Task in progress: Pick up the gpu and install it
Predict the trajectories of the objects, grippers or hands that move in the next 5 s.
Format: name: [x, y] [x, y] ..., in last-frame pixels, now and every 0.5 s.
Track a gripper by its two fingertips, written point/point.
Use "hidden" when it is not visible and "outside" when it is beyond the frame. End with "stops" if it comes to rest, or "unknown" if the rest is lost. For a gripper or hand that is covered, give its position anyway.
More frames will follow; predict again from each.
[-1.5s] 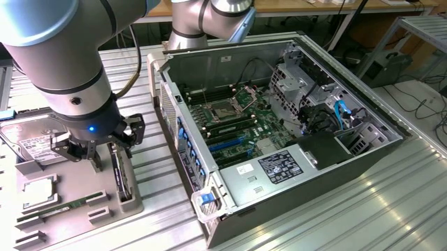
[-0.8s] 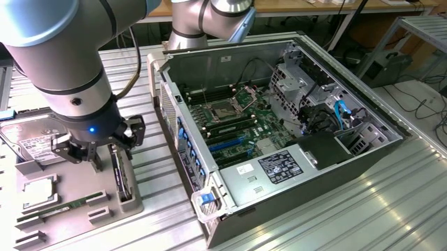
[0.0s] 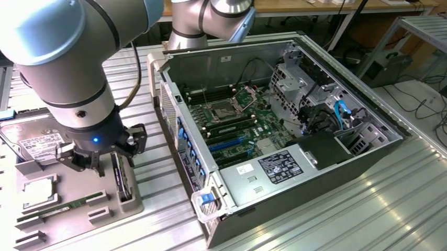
gripper: [131, 164]/[104, 172] [131, 167]/[105, 175] [132, 168]/[106, 175] [132, 168]/[106, 176] [129, 169]/[111, 175] [126, 171]/[116, 174] [126, 171]/[116, 174] [126, 171]/[116, 174] [125, 170]/[116, 173] [125, 169]/[116, 171] [124, 166]/[114, 169]

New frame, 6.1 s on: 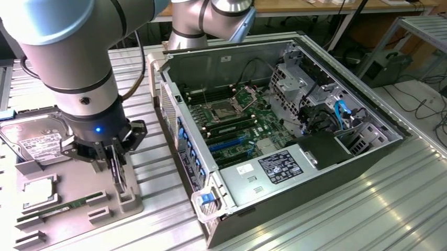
graphics card: [117, 165] [114, 159] [112, 153] [109, 146] [106, 138] [103, 130] [101, 124] [99, 119] [97, 114] [95, 109] [93, 103]
gripper: [123, 162]/[113, 165] [122, 159]/[112, 162] [121, 156]/[110, 159] [116, 142]/[105, 145] [113, 134]/[101, 137] [110, 124]/[97, 126] [109, 122]/[96, 125] [107, 116]/[94, 119] [106, 112]/[93, 115] [104, 107]/[91, 110] [103, 102]/[89, 105]

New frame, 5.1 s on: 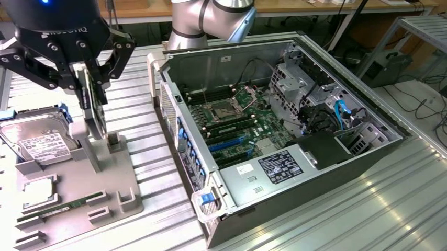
graphics card: [93, 102] [91, 99] [90, 95] [89, 90] [87, 86] [86, 83] [85, 79] [86, 79] [89, 78] [96, 77] [103, 76]
gripper: [102, 101]/[88, 104] [101, 98]/[87, 101] [100, 93]/[85, 96] [98, 89]/[84, 92] [98, 86]/[82, 89] [96, 83]/[81, 85] [95, 78]/[79, 81] [95, 77]/[79, 80] [99, 77]/[83, 79] [108, 76]/[93, 78] [111, 75]/[96, 78]

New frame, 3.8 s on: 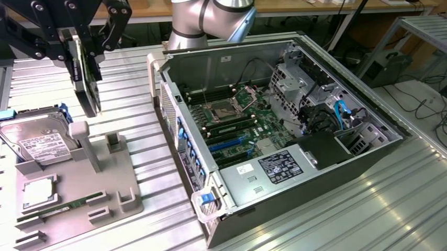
graphics card: [86, 78] [93, 77] [100, 76] [107, 75] [113, 74] [118, 73] [124, 73] [128, 72] [132, 71] [136, 71] [139, 70]
gripper: [96, 77]/[80, 80] [105, 76]/[90, 78] [110, 75]/[95, 78] [115, 75]/[100, 77] [120, 74]/[106, 76] [125, 73]/[111, 76] [130, 73]/[115, 75] [132, 72]/[118, 75] [136, 72]/[122, 74] [141, 71]/[128, 73] [144, 71]/[131, 73]

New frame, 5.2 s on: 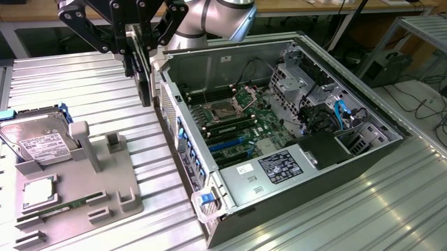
graphics card: [141, 70] [145, 69] [149, 68] [153, 68] [156, 67] [162, 67] [169, 66] [181, 65] [190, 64] [197, 63] [203, 62]
gripper: [146, 71]/[132, 73] [150, 70]/[136, 72] [153, 69]/[140, 72] [156, 69]/[143, 71] [159, 69]/[146, 71] [163, 68]/[150, 70] [170, 68]/[158, 70] [180, 67]/[168, 69] [191, 66]/[180, 67] [198, 65]/[186, 67] [202, 64]/[191, 66]

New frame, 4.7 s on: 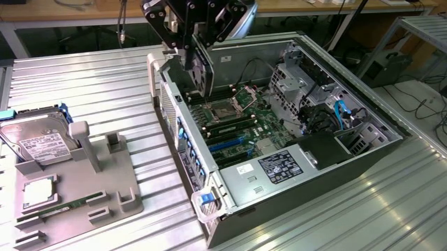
graphics card: [200, 63] [205, 62] [210, 62] [216, 61] [220, 61] [226, 60] [235, 59] [248, 59] [261, 60] [271, 60] [278, 61]
gripper: [200, 65]/[188, 67] [204, 64]/[193, 66] [209, 64]/[199, 65] [214, 63]/[203, 65] [218, 63]/[208, 64] [222, 62]/[212, 64] [231, 62]/[221, 63] [244, 60]/[235, 62] [257, 61]/[248, 62] [268, 62]/[259, 63] [279, 62]/[271, 64]

